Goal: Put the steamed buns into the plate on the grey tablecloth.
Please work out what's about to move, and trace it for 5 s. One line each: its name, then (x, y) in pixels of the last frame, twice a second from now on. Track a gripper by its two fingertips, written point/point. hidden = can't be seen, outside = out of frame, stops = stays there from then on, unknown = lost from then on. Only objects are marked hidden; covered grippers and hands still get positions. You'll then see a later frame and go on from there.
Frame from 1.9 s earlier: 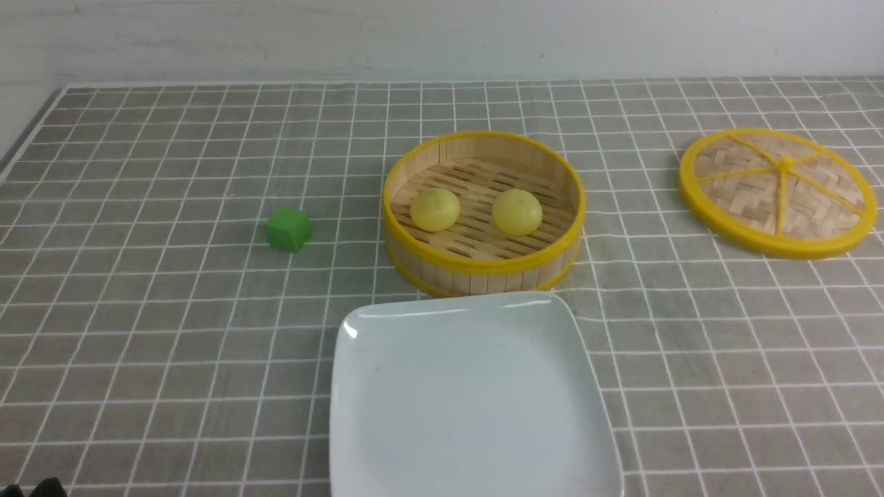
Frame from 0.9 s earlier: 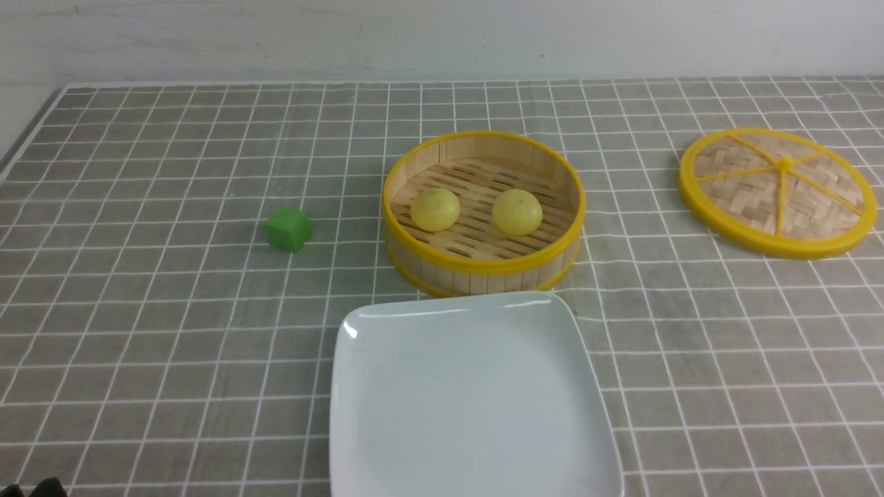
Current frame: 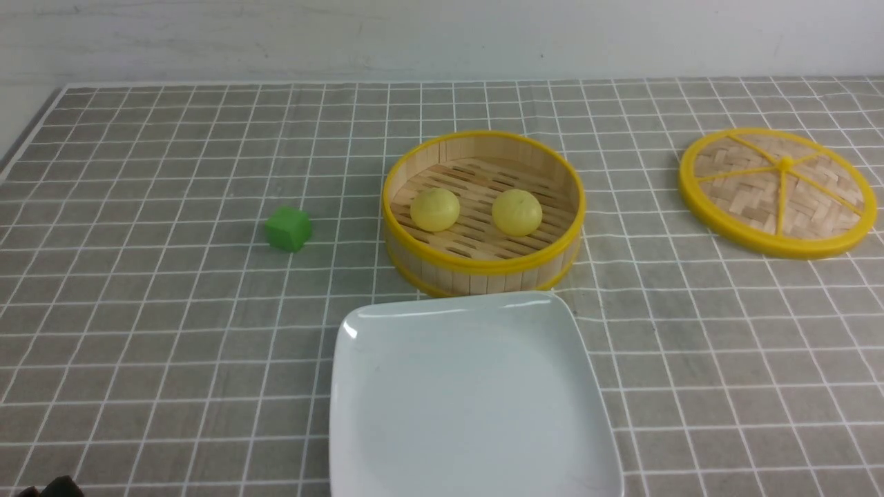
yellow steamed bun: (517, 213) (517, 213) (517, 213) (517, 213) (517, 213) (517, 213) (517, 213) (524, 181) (583, 160) (573, 395) (518, 409)
robot's left gripper: outside outside/(121, 492) (91, 485)/(94, 473) outside outside outside outside outside outside outside outside
robot's right gripper: outside outside outside outside (625, 276)/(647, 271) (513, 193)/(544, 187) (515, 213)/(542, 206) (530, 199)/(532, 199) (583, 85)/(586, 85) (577, 379)/(583, 377) (509, 399)/(552, 379)

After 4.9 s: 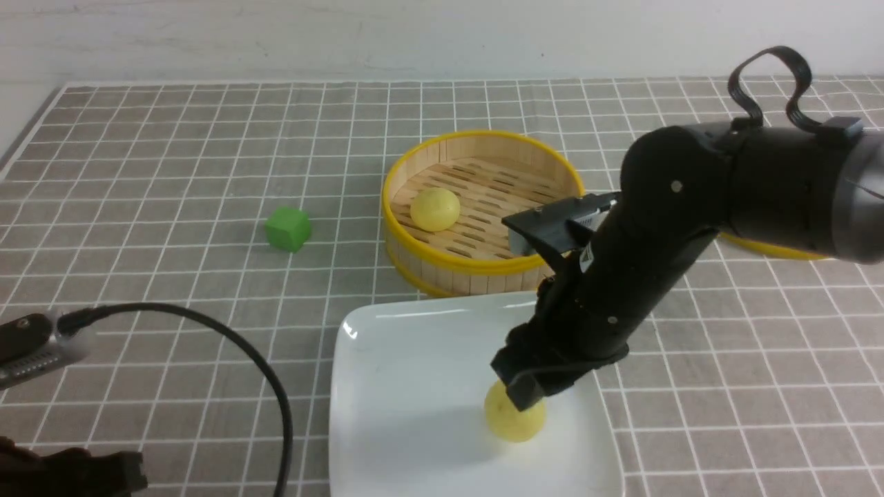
yellow steamed bun: (515, 410) (528, 406) stops
yellow steamed bun: (435, 208) (435, 208) (435, 208) (435, 208) (435, 208) (438, 211) (416, 159) (411, 285) (413, 395) (414, 406) (412, 411)
robot's left gripper: outside (72, 393)/(114, 376) (276, 296)/(277, 295) (388, 177)/(410, 175) (415, 190)/(453, 191) (431, 209)/(453, 211) (416, 166)/(418, 166) (375, 290)/(378, 291) (407, 377)/(411, 378) (391, 377)/(443, 388) (361, 312)/(392, 319)
robot's right gripper: (514, 398)/(548, 382) (635, 267)/(641, 264) (843, 367)/(843, 367) (881, 478)/(882, 477) (862, 453)/(864, 452) (857, 445)/(859, 444) (856, 446)/(860, 443) (861, 456)/(866, 452) (866, 470)/(872, 466) outside outside

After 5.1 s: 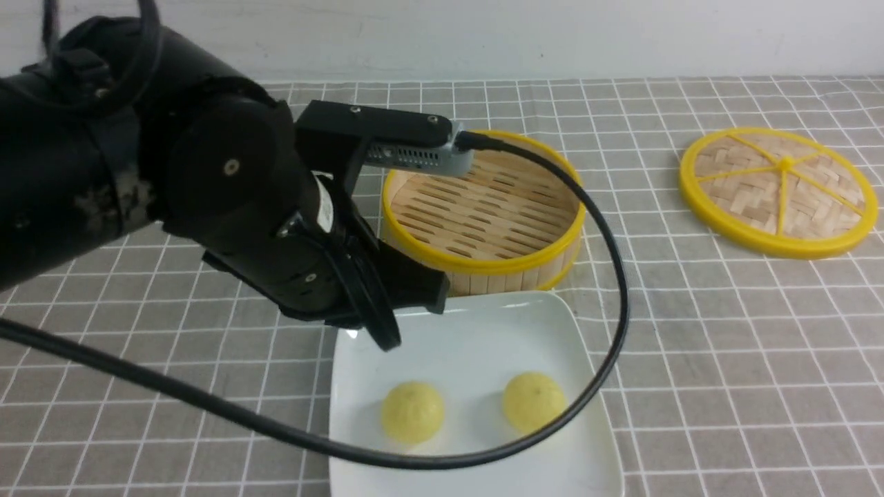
robot's left gripper: (357, 311)/(368, 313) (344, 311)/(344, 311) (333, 306)/(333, 306) (322, 292)/(323, 293) (242, 252)/(243, 253) (27, 284)/(28, 285) (136, 378)/(137, 378) (180, 393)/(183, 394) (105, 440)/(110, 441) outside outside

